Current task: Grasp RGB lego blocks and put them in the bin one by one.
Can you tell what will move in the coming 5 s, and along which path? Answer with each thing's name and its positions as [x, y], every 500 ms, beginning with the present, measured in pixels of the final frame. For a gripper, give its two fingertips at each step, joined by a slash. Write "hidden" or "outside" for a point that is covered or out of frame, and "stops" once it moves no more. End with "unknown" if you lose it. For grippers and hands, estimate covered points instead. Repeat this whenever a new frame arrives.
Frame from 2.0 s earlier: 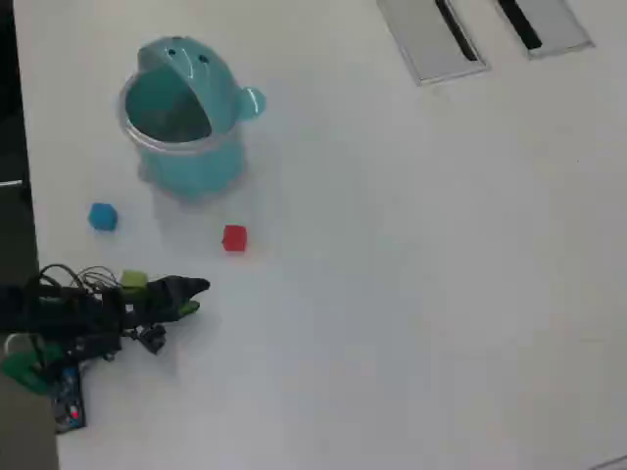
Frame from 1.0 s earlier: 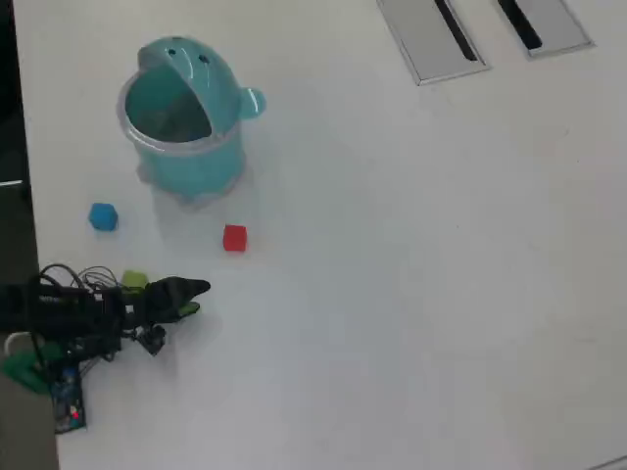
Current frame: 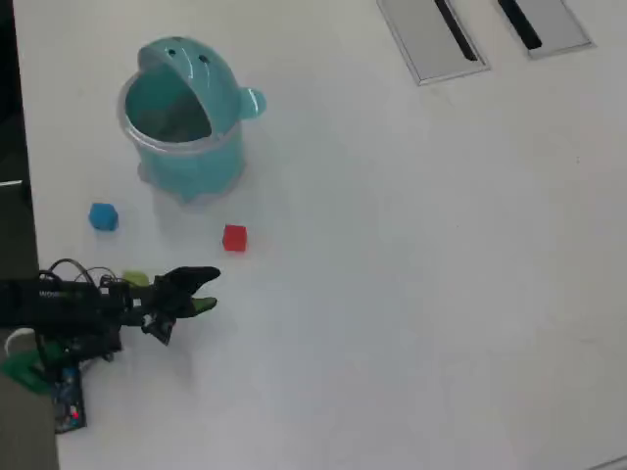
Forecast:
red block: [234, 238] [234, 238] [234, 238] [234, 238] [234, 238] [235, 237] [237, 231] [239, 226] [232, 217] [212, 203] [176, 159]
gripper: [221, 278]/[217, 295] [214, 240]/[221, 260] [204, 225]/[215, 241] [202, 238]/[214, 251] [217, 232]/[229, 245] [225, 232]/[237, 245] [232, 231]/[243, 243] [240, 228]/[247, 237] [237, 206]/[244, 215] [215, 197]/[222, 207] [166, 138]/[177, 147]

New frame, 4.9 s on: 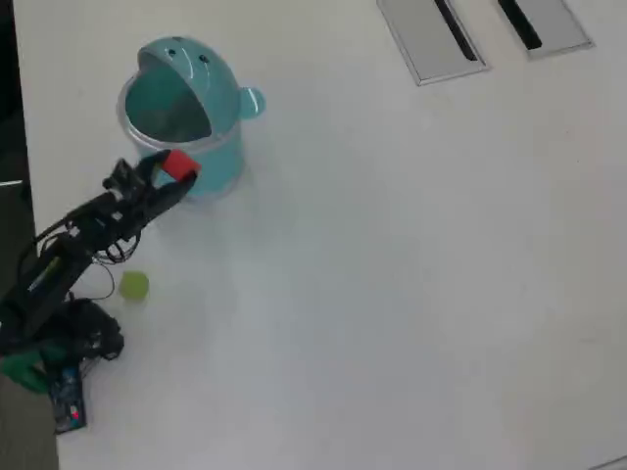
red block: [180, 166] [157, 128] [157, 113] [163, 103] hidden hidden hidden hidden hidden hidden hidden
gripper: [181, 156]/[191, 165] [155, 120]/[167, 126] [156, 105]/[168, 110] [161, 97]/[173, 100] [154, 95]/[170, 98] [139, 111]/[156, 114] [136, 142]/[152, 147] [131, 184]/[147, 188] [123, 219]/[142, 223] [120, 252]/[139, 255] [115, 272]/[134, 275]

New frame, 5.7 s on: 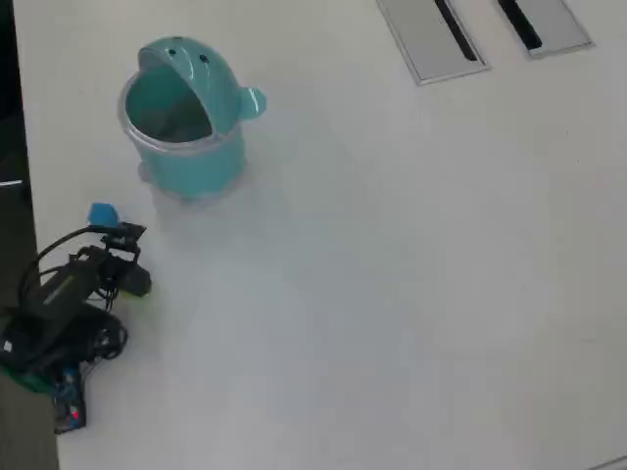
green block: [134, 285] hidden [142, 232] [142, 207] [141, 165] [140, 123] hidden hidden hidden hidden hidden
gripper: [120, 283]/[138, 287] [123, 290]/[135, 292] [131, 260]/[142, 262] [132, 201]/[143, 204] [109, 138]/[122, 141] [130, 111]/[142, 114] [137, 102]/[148, 105] [134, 102]/[147, 103] [124, 110]/[137, 110] [98, 122]/[113, 121] [82, 160]/[100, 157]

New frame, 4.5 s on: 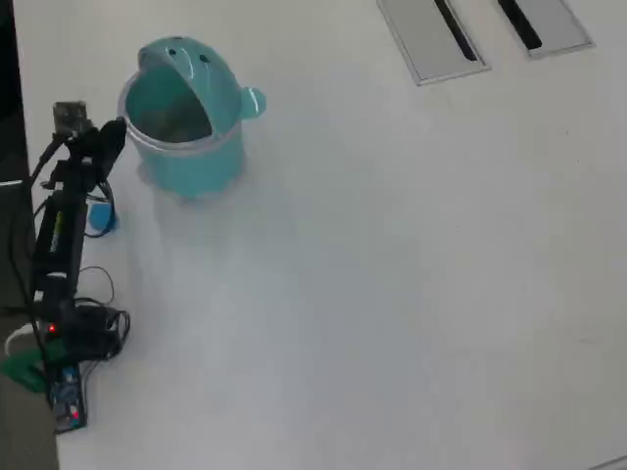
blue block: [103, 216] [103, 216] [103, 216] [103, 216] [103, 216] [103, 216] [103, 216] [103, 216] [102, 213] [100, 202] [103, 173]
gripper: [98, 122]/[113, 121] [82, 160]/[100, 157] [64, 197]/[82, 191] [73, 199]/[90, 193] [81, 210]/[98, 204] [86, 215]/[103, 212] [93, 214]/[110, 212] [97, 223]/[113, 221] [100, 217]/[114, 216] [94, 203]/[105, 203] [90, 169]/[103, 170]

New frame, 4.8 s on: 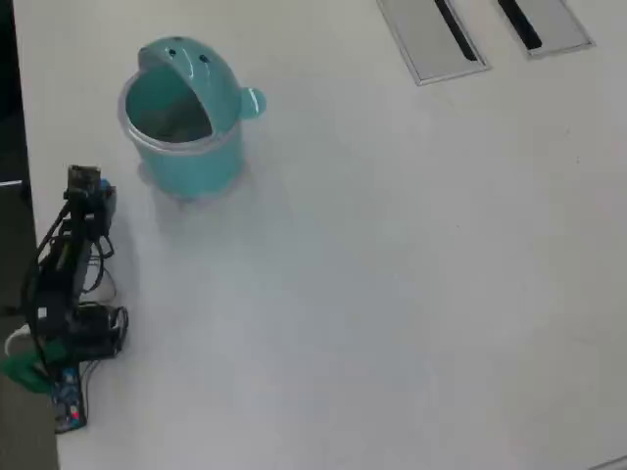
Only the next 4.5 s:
blue block: [100, 190] [108, 147] [129, 121] [153, 114] [159, 102] hidden hidden hidden hidden hidden
gripper: [91, 187]/[103, 188] [91, 130]/[105, 133] [130, 111]/[143, 116] [151, 96]/[163, 101] [158, 95]/[170, 98] [153, 93]/[168, 96] [141, 96]/[157, 102] [135, 98]/[155, 108] [156, 119]/[175, 137] [194, 161]/[204, 177]

